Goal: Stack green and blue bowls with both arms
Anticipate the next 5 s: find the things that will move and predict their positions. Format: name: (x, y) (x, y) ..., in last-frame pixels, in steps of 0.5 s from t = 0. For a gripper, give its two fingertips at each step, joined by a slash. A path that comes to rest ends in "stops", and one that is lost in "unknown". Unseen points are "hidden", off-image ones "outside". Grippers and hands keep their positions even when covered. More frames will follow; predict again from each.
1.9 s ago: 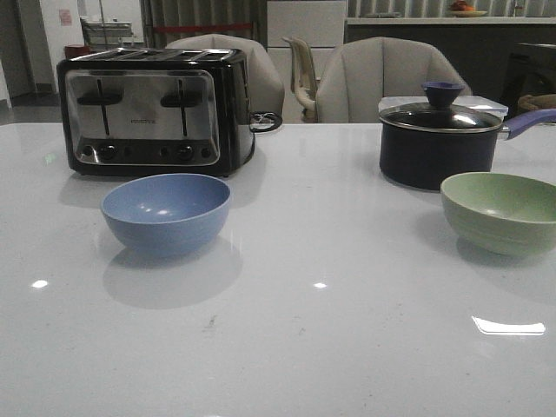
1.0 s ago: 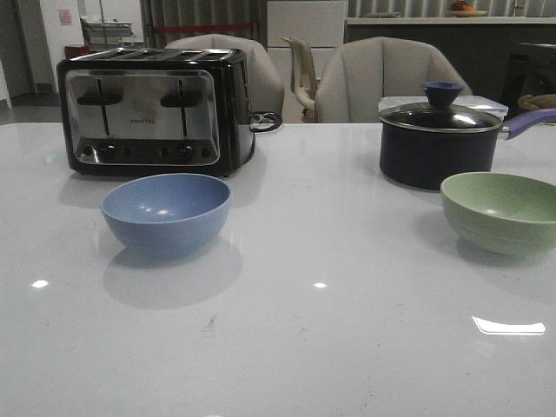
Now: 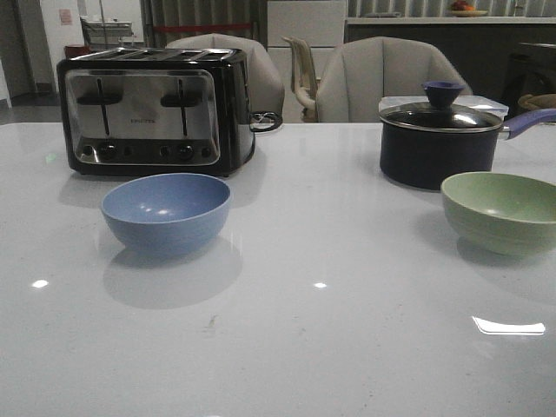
green bowl: (505, 214) (505, 214) (505, 214) (505, 214) (505, 214) (464, 214) (395, 214) (327, 214) (295, 239) (289, 264) (289, 264)
robot's right gripper: outside outside outside outside (549, 197)/outside (550, 224)/outside (543, 200)/outside (380, 177)/(397, 177) (336, 260)/(353, 259) (325, 200)/(359, 199) (403, 128)/(443, 127)

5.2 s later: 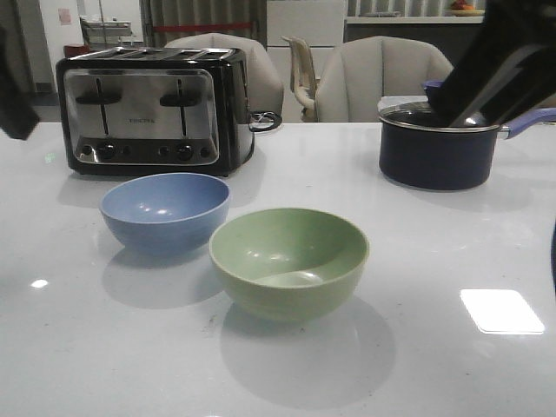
blue bowl: (166, 215) (166, 215) (166, 215) (164, 215) (143, 157) (208, 148) (299, 198) (289, 235) stops
robot's left gripper: outside/(2, 144) (48, 167)/(109, 177) (92, 207)/(142, 216) (112, 213)/(124, 215) (88, 157)/(100, 159) (165, 99)/(178, 97) (239, 188)/(251, 188) (224, 195)/(259, 198) (151, 22)/(193, 18) outside outside
robot's right gripper: (439, 122)/(481, 121) (518, 81)/outside (526, 69)/outside (526, 70)/outside (527, 70)/outside (527, 72)/outside (527, 72)/outside (527, 72)/outside (527, 72)/outside outside outside

